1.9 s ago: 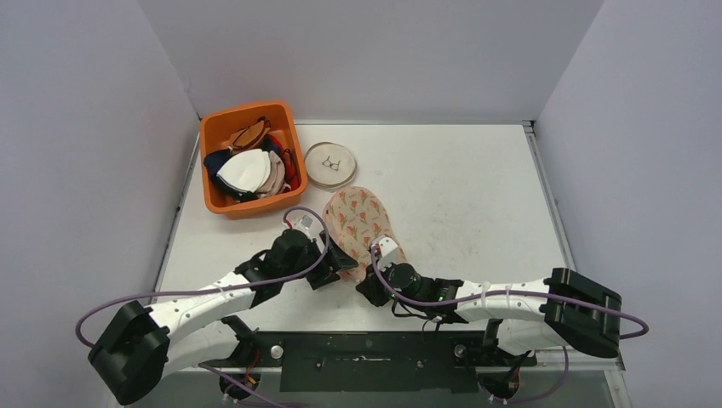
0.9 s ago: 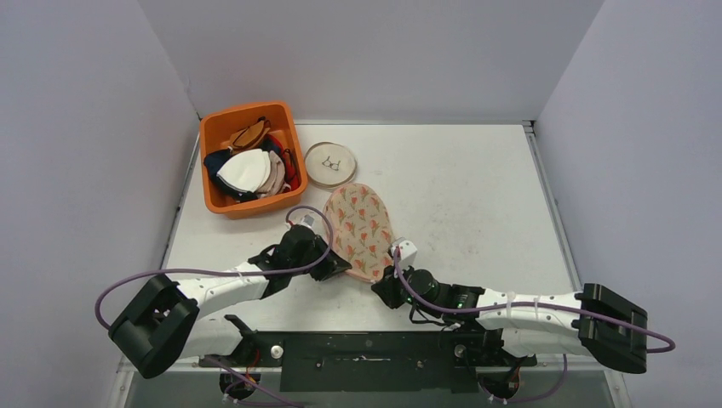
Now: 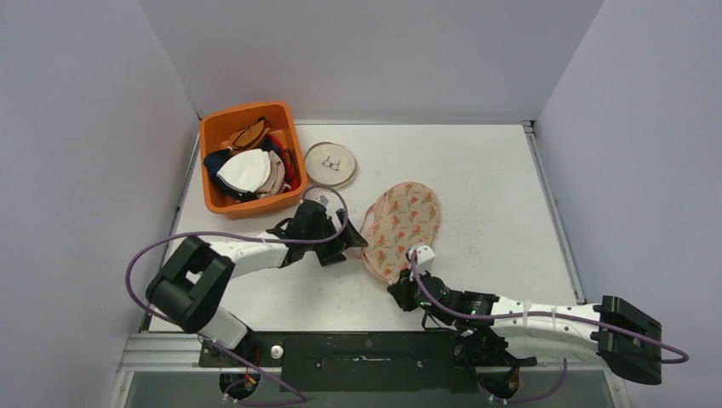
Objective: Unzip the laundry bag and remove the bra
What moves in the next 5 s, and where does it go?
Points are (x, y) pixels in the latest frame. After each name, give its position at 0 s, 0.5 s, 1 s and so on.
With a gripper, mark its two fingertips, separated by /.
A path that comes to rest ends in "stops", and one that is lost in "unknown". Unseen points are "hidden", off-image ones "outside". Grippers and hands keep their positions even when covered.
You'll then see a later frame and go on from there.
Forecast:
pink floral mesh laundry bag: (400, 231) (393, 231) (391, 232) (393, 232) (395, 231) (396, 233) (392, 232) (395, 234) (393, 234) (388, 234) (385, 234)
robot's left gripper: (346, 257)/(367, 244) (341, 276)/(364, 261) (356, 269)/(361, 265) (356, 261)/(357, 260) (356, 255)/(357, 254) (346, 266)/(365, 249) (351, 272)/(368, 258) (357, 264)/(358, 263) (356, 263)/(358, 261) (351, 266)/(353, 265) (355, 269)/(360, 263)
robot's right gripper: (389, 288)/(391, 286) (368, 284)/(370, 283) (365, 284)/(367, 282) (375, 285)/(377, 283) (386, 284)/(388, 282) (387, 286)/(389, 285) (367, 281)/(369, 280) (372, 280)/(374, 279) (382, 282)/(384, 281) (376, 283)/(394, 277) (385, 267)/(408, 274)

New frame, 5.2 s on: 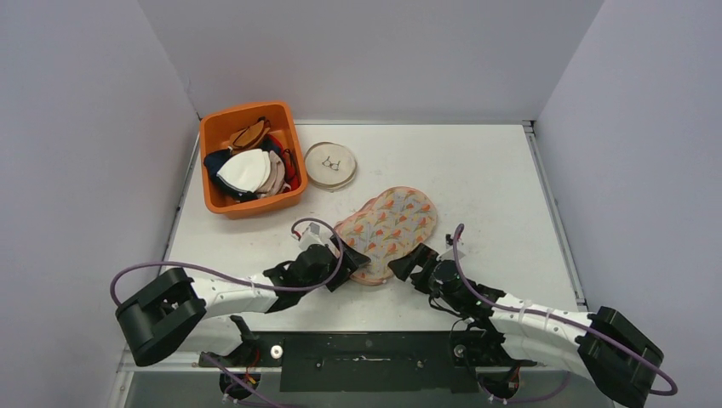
pink floral mesh laundry bag: (387, 234) (387, 234) (387, 234) (400, 238) (410, 237) (410, 237) (409, 237) (412, 237) (426, 241) (435, 245) (435, 245)
robot's left gripper: (352, 273)/(368, 259) (313, 265)/(337, 255) (326, 247)/(347, 237) (367, 267)/(386, 266) (375, 264)/(401, 269) (317, 271)/(343, 267) (308, 274)/(333, 268) (319, 264)/(346, 258) (331, 254)/(358, 248) (341, 240)/(366, 234) (358, 236)/(381, 231)
robot's right gripper: (390, 263)/(412, 274) (392, 252)/(415, 263) (400, 263)/(424, 269) (412, 250)/(438, 256) (414, 237)/(445, 240) (368, 257)/(392, 247) (380, 252)/(383, 251) (431, 234)/(434, 235) (468, 230)/(500, 246) (417, 222)/(449, 229) (424, 222)/(443, 232)

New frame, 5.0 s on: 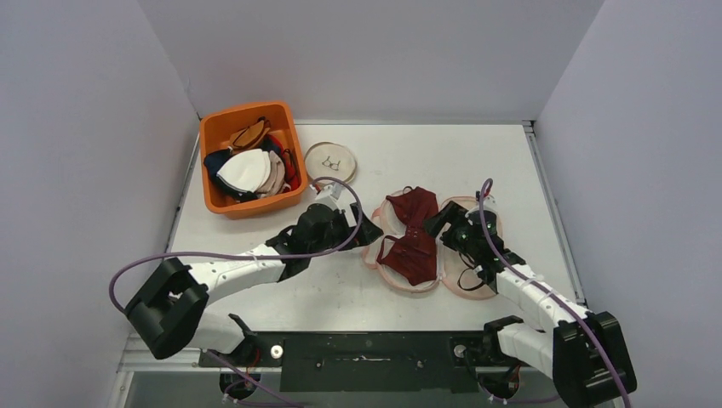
pink floral mesh laundry bag: (435, 245) (435, 245) (433, 247) (434, 233) (433, 231) stops
dark red bra: (411, 237) (410, 235) (410, 233) (417, 217) (418, 221) (417, 232) (416, 242) (419, 248) (420, 250) (412, 250) (397, 231)
robot's left gripper: (358, 235)/(381, 231) (357, 239)/(379, 233) (356, 243)/(376, 236) (343, 229)/(362, 222) (331, 238)/(350, 229) (358, 240)/(374, 232) (392, 236)/(403, 230) (399, 247)/(410, 239) (414, 246)/(422, 240) (417, 241)/(417, 240) (415, 234)/(416, 234)
robot's right gripper: (424, 222)/(444, 232) (418, 225)/(435, 235) (418, 232)/(422, 234) (423, 202)/(425, 203) (418, 211)/(421, 212) (416, 232)/(419, 233) (416, 227)/(418, 228) (416, 235)/(418, 236) (417, 239)/(419, 240) (418, 238)/(428, 244) (421, 227)/(442, 228)

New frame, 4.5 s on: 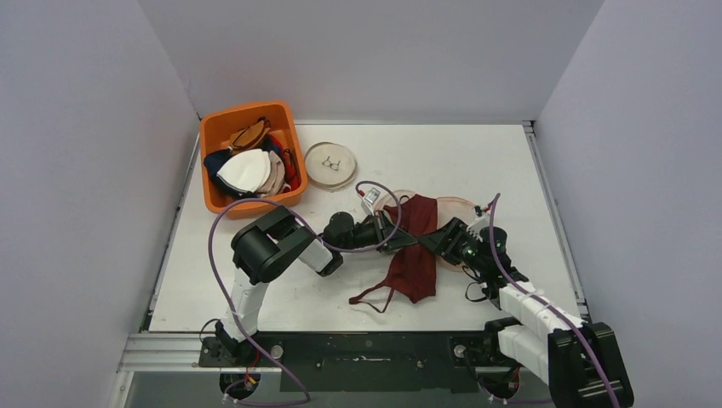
dark red bra: (412, 250) (397, 230) (381, 211) (319, 183) (268, 163) (261, 162) (253, 162) stops
robot's left gripper: (417, 241)/(417, 240) (415, 234)/(416, 234) (396, 196)/(397, 196) (306, 129)/(308, 129) (269, 121)/(271, 121) (259, 133)/(260, 133) (231, 134)/(262, 125) (308, 177)/(339, 184) (330, 218)/(361, 223) (255, 113)/(263, 107) (264, 146)/(266, 143)
robot's right gripper: (418, 238)/(429, 244) (421, 226)/(442, 227) (430, 204)/(452, 203) (423, 219)/(445, 220) (412, 231)/(434, 229) (410, 238)/(433, 237) (412, 237)/(436, 237) (423, 230)/(450, 230) (427, 238)/(454, 239) (424, 239)/(450, 242) (421, 240)/(448, 242)

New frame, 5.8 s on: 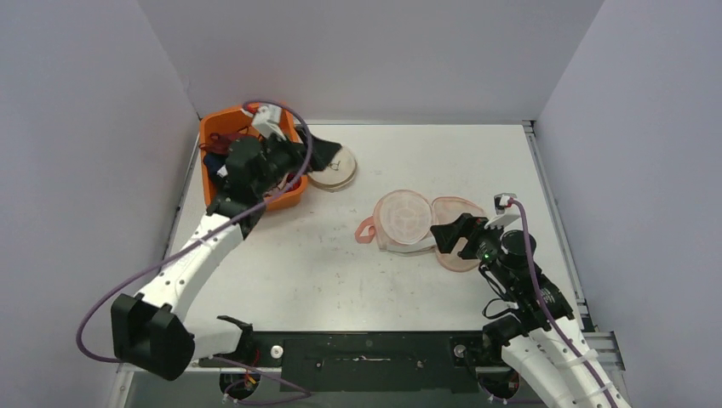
pink floral mesh laundry bag: (429, 228) (431, 228) (431, 228) (423, 232) (405, 235) (384, 245) (364, 258) (387, 256) (410, 254) (409, 251) (406, 249)
robot's left gripper: (314, 147)/(338, 144) (357, 227)/(383, 230) (377, 227)/(388, 228) (388, 223)/(389, 223) (391, 219)/(392, 221) (336, 246)/(337, 246) (315, 262)/(317, 262) (323, 265)/(324, 265) (361, 243)/(363, 243) (349, 237)/(350, 237) (349, 241)/(350, 240)
robot's right gripper: (432, 227)/(460, 228) (435, 231)/(463, 232) (435, 232)/(463, 233) (449, 219)/(481, 220) (480, 187)/(516, 189) (437, 225)/(466, 231) (403, 246)/(428, 252) (412, 242)/(421, 243) (402, 239)/(430, 235) (459, 227)/(487, 241) (460, 244)/(480, 255)

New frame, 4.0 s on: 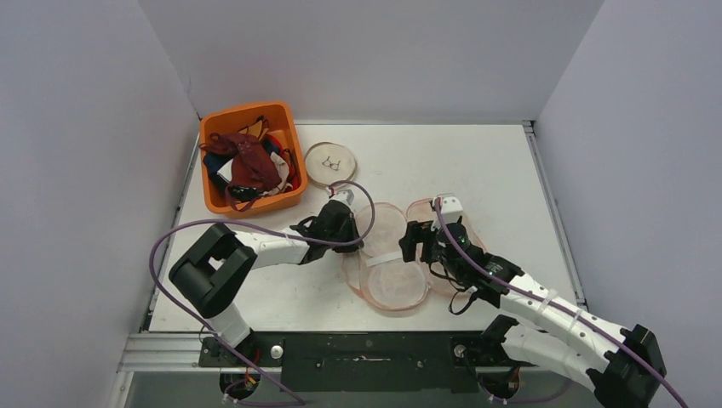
pink floral mesh laundry bag: (412, 254) (409, 251) (406, 249) (404, 247) (405, 246) (396, 242) (391, 244) (391, 247) stops
robot's left gripper: (361, 243)/(362, 243) (348, 238)/(350, 237) (349, 241)/(350, 240) (350, 240)/(351, 240) (352, 241)/(353, 240) (363, 236)/(364, 236) (363, 236)/(366, 236) (353, 240)/(363, 238) (339, 246)/(351, 242) stops
robot's right gripper: (402, 240)/(431, 235) (459, 230)/(487, 244) (460, 245)/(480, 255) (470, 249)/(474, 251) (472, 234)/(475, 235) (431, 218)/(434, 218) (390, 233)/(392, 232) (384, 245)/(386, 244) (375, 252)/(376, 251) (367, 275)/(369, 274) (365, 267)/(382, 253)

